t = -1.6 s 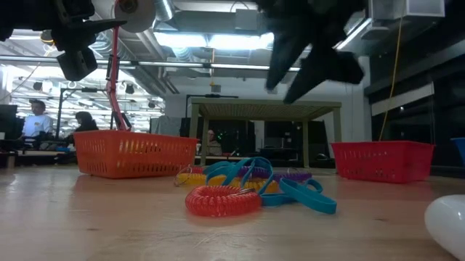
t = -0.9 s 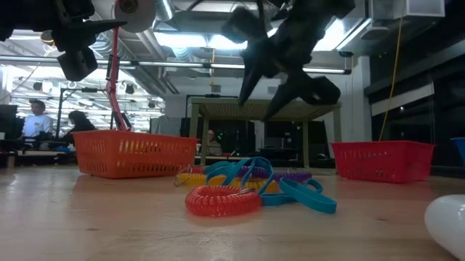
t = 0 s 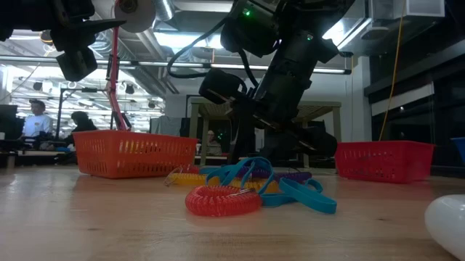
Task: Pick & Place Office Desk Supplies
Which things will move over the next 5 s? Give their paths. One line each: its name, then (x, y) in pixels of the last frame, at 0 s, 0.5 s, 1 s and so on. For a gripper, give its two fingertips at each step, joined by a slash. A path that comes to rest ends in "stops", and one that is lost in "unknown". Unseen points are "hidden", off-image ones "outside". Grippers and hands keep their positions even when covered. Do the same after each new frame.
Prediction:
teal rubber band: (243, 171) (248, 145) (264, 109) (371, 84) (379, 136) (376, 167) (373, 173) stops
robot's left gripper: (123, 20)/outside (122, 20)/outside (123, 21)/outside (123, 21)/outside (123, 21)/outside (123, 21)/outside (123, 25)/outside (127, 25)/outside (161, 50)/(160, 31) (182, 92)/(179, 85) (213, 131)/(206, 131)
robot's right gripper: (216, 183)/(234, 192) (225, 189)/(227, 190) (252, 125)/(252, 125) (356, 95)/(356, 95) (365, 145)/(365, 145) (367, 163)/(373, 165) (356, 159)/(383, 168) (354, 114)/(380, 121) (336, 56)/(358, 65) stops

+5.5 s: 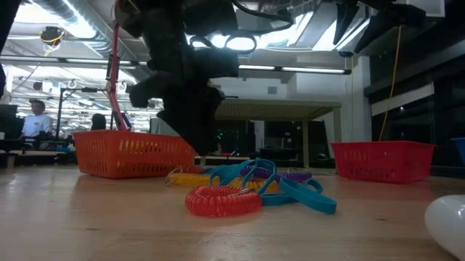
teal rubber band: (218, 172) (218, 172) (221, 167) (238, 142) (255, 118) (302, 78) (333, 80) (364, 97) (377, 145) (378, 173) (378, 173)
robot's left gripper: (210, 151)/(201, 154) (209, 166)/(200, 170) (206, 168)/(205, 169) (227, 144)/(227, 144) (260, 104)/(260, 104) (305, 62)/(305, 62) (320, 67)/(320, 67) (358, 83)/(358, 83) (364, 102)/(365, 102) (372, 99)/(378, 94) (363, 18)/(369, 7)
robot's right gripper: (334, 55)/(355, 63) (334, 54)/(354, 63) (334, 54)/(354, 62) (333, 53)/(353, 61) (328, 34)/(346, 45) outside outside stops

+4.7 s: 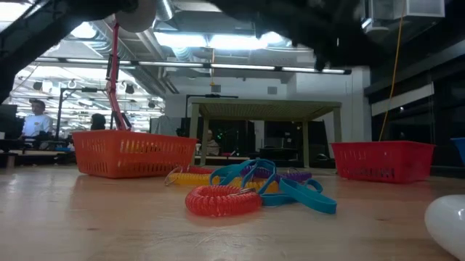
teal rubber band: (243, 172) (243, 172) (243, 172) (243, 172) (243, 172) (243, 172) (243, 172) (243, 172) (244, 171) (279, 116) (322, 43)
robot's left gripper: (379, 63)/(385, 56) (323, 18)/(326, 7) outside (190, 41)/(192, 28) (204, 81)/(202, 75) (236, 143)/(228, 142) (229, 164)/(223, 165) (228, 186)/(222, 189) (230, 191)/(229, 191) (294, 107)/(294, 107) (319, 18)/(319, 18)

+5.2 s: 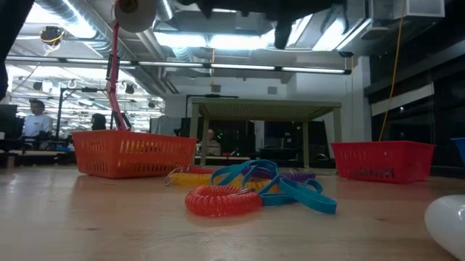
teal rubber band: (334, 18) (378, 48) (365, 122) (373, 120) (379, 135) (376, 171) stops
robot's left gripper: outside (380, 41)/(380, 41) (371, 112)/(371, 112) (370, 118)/(376, 110) (369, 107)/(376, 98) (361, 103)/(369, 93) outside outside outside outside outside

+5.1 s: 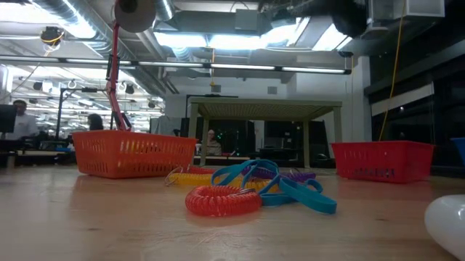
teal rubber band: (291, 193) (291, 193) (291, 193) (291, 193) (291, 193) (296, 193) (303, 193) (312, 161) (314, 97) (343, 66) (392, 62)
teal rubber band: (308, 196) (308, 196) (308, 196) (308, 196) (308, 196) (313, 195) (321, 193) (326, 184) (318, 187) (311, 193) (311, 193)
robot's left gripper: outside (178, 12)/outside (179, 10)/outside outside (156, 12)/outside (128, 36)/(124, 16) (124, 50)/(119, 31) (126, 41)/(121, 20) (127, 34)/(122, 12) (124, 29)/(118, 5) (124, 27)/(117, 3)
robot's right gripper: (268, 0)/(280, 31) (297, 94)/(310, 111) (283, 125)/(294, 141) (276, 157)/(291, 172) (279, 199)/(296, 207) (278, 199)/(295, 207) (293, 205)/(295, 206) (302, 179)/(302, 179) (293, 77)/(293, 77) (325, 16)/(325, 16) (366, 65)/(366, 66)

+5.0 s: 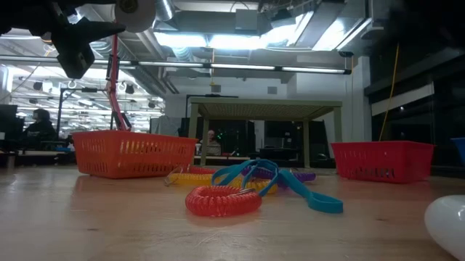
teal rubber band: (392, 62) (386, 118) (383, 142) (381, 158) (379, 171) stops
teal rubber band: (311, 193) (311, 193) (311, 193) (311, 193) (311, 193) (311, 193) (311, 193) (311, 193) (311, 193) (324, 193) (318, 191)
robot's left gripper: (124, 27)/(117, 3) (126, 30)/(121, 6) (127, 33)/(123, 10) (127, 34)/(124, 11) (126, 33)/(122, 10) (121, 29)/(115, 4) stops
robot's right gripper: (366, 65)/(366, 66) (389, 130)/(389, 130) (392, 139)/(404, 142) (344, 78)/(361, 92) (262, 68)/(283, 87) (245, 152)/(278, 163) (266, 160)/(298, 167) (270, 180)/(302, 185) (273, 203)/(305, 208) (281, 220)/(310, 224) (286, 221)/(287, 221)

